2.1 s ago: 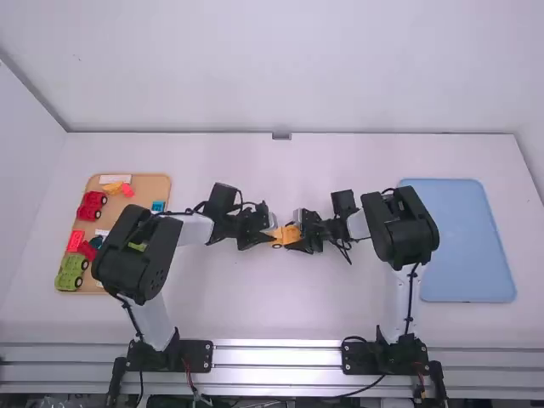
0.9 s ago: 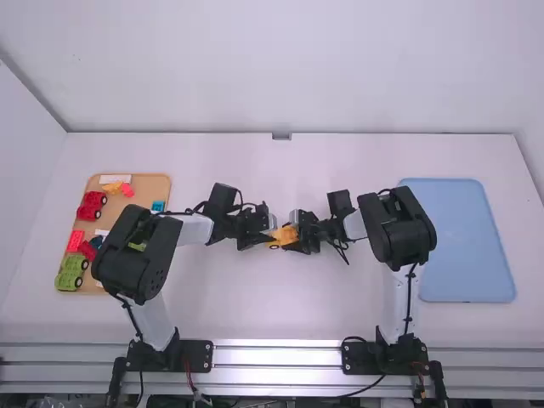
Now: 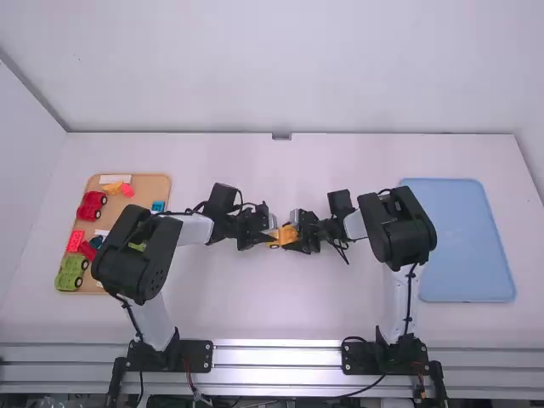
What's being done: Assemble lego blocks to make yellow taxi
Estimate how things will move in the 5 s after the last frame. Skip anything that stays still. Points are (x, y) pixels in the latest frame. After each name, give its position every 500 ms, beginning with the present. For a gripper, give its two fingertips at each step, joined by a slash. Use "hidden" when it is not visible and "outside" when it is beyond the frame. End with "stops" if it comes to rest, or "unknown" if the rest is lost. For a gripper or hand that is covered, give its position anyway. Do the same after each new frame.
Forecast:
robot's left gripper: (273, 230)/(274, 237) (274, 231)/(275, 239) (274, 224)/(275, 245) (273, 231)/(273, 231) (277, 235)/(277, 235) (275, 235)/(275, 235) (270, 210)/(274, 225) (228, 176)/(254, 203) (192, 178)/(228, 188) (132, 195)/(172, 186) (80, 227)/(117, 200)
robot's right gripper: (283, 245)/(284, 227) (282, 246)/(282, 228) (281, 246)/(282, 228) (281, 246)/(281, 228) (281, 246)/(282, 228) (281, 246)/(281, 228) (281, 244)/(282, 226) (282, 246)/(285, 218) (295, 216)/(305, 183) (261, 207)/(270, 170) (242, 207)/(248, 171)

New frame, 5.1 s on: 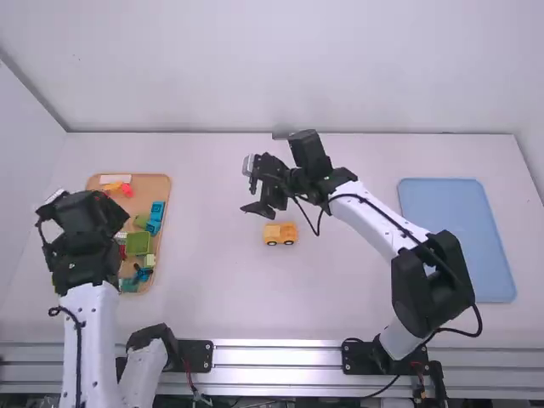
small yellow lego block: hidden (115, 267) (115, 267) (114, 267) (114, 268) (114, 267) (114, 266) hidden (199, 197) (246, 193) hidden
robot's left gripper: (71, 235)/(104, 205) (63, 263)/(87, 232) (91, 265)/(121, 243) (100, 263)/(124, 256) (103, 264)/(127, 265) (105, 266)/(125, 267) (113, 265)/(123, 265) (115, 227)/(127, 228) (199, 191)/(207, 197) (255, 188)/(261, 196) (305, 212)/(307, 221)
robot's right gripper: (243, 206)/(248, 170) (244, 204)/(250, 168) (245, 199)/(252, 164) (245, 195)/(253, 159) (251, 189)/(262, 154) (251, 186)/(262, 152) (252, 180)/(265, 146) (266, 169)/(283, 137) (306, 158)/(330, 134) (346, 173)/(380, 159) (364, 186)/(401, 177)

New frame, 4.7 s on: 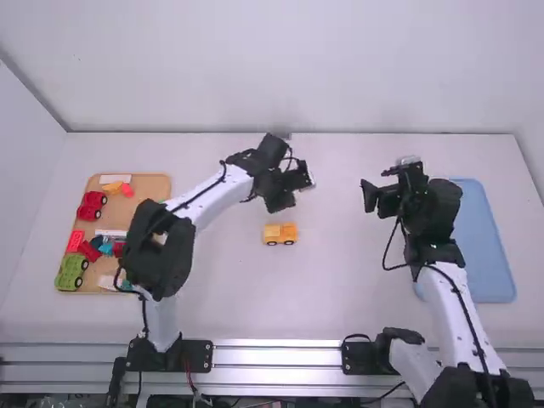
robot's left gripper: (287, 194)/(290, 203) (315, 222)/(316, 231) (318, 225)/(319, 235) (315, 214)/(317, 244) (272, 152)/(286, 184) (216, 158)/(241, 185) (205, 167)/(232, 193) stops
robot's right gripper: (362, 179)/(399, 170) (363, 187)/(401, 178) (364, 187)/(402, 178) (363, 187)/(402, 178) (337, 189)/(369, 170) (319, 208)/(335, 180) (321, 236)/(324, 206) (317, 243)/(317, 217) (316, 241)/(317, 224) (315, 235)/(317, 227) (310, 235)/(315, 229)

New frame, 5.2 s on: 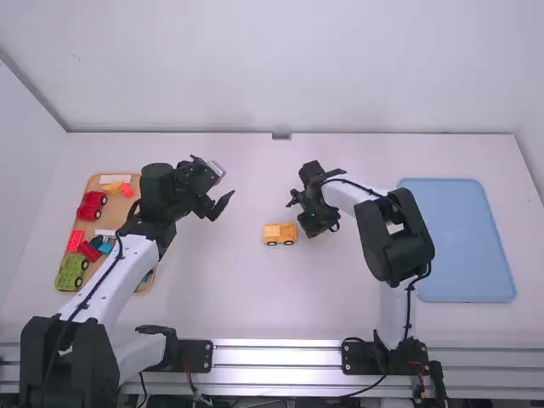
robot's left gripper: (205, 166)/(232, 191) (205, 166)/(232, 191) (205, 166)/(232, 191) (205, 165)/(232, 191) (205, 165)/(232, 191) (205, 165)/(232, 191) (205, 166)/(232, 192) (234, 181)/(249, 213) (255, 200)/(259, 233) stops
robot's right gripper: (311, 233)/(318, 229) (313, 227)/(321, 229) (316, 229)/(321, 236) (317, 229)/(319, 237) (317, 221)/(324, 249) (323, 197)/(339, 224) (330, 187)/(360, 175) (321, 202)/(325, 176) (316, 217)/(316, 189) (317, 239)/(318, 211) (317, 241)/(321, 212)

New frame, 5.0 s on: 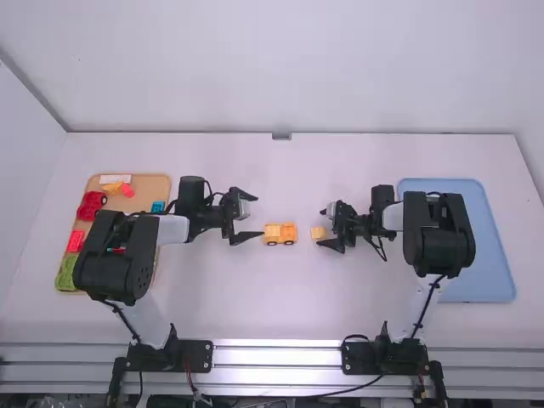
small yellow lego block: (319, 233) (319, 233) (319, 233) (320, 229) (316, 225) (298, 226) (296, 231) (294, 231) stops
robot's left gripper: (258, 200)/(263, 233) (263, 204)/(268, 236) (266, 206)/(269, 238) (264, 208)/(268, 240) (278, 224)/(280, 255) (281, 227)/(282, 246) stops
robot's right gripper: (317, 241)/(321, 212) (317, 244)/(320, 217) (319, 245)/(319, 223) (315, 238)/(315, 230) (317, 228)/(316, 221) (297, 231)/(295, 223) (298, 233)/(296, 225) (290, 233)/(291, 225) (294, 237)/(294, 229) (288, 235)/(288, 227) (289, 238)/(289, 222)

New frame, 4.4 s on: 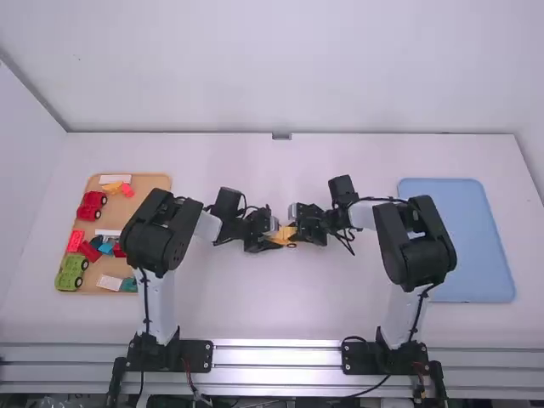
robot's left gripper: (281, 228)/(281, 245) (280, 227)/(281, 245) (280, 227)/(281, 245) (280, 227)/(281, 245) (280, 227)/(281, 244) (280, 227)/(281, 244) (280, 227)/(281, 244) (280, 221)/(282, 251) (254, 204)/(260, 232) (180, 166)/(212, 184) (100, 187)/(142, 176)
robot's right gripper: (289, 236)/(289, 228) (288, 238)/(289, 223) (289, 233)/(290, 226) (288, 239)/(288, 222) (290, 233)/(289, 221) (286, 230)/(286, 230) (288, 230)/(288, 230) (295, 230)/(298, 197) (281, 206)/(289, 173) (250, 190)/(256, 154) (230, 195)/(235, 157)

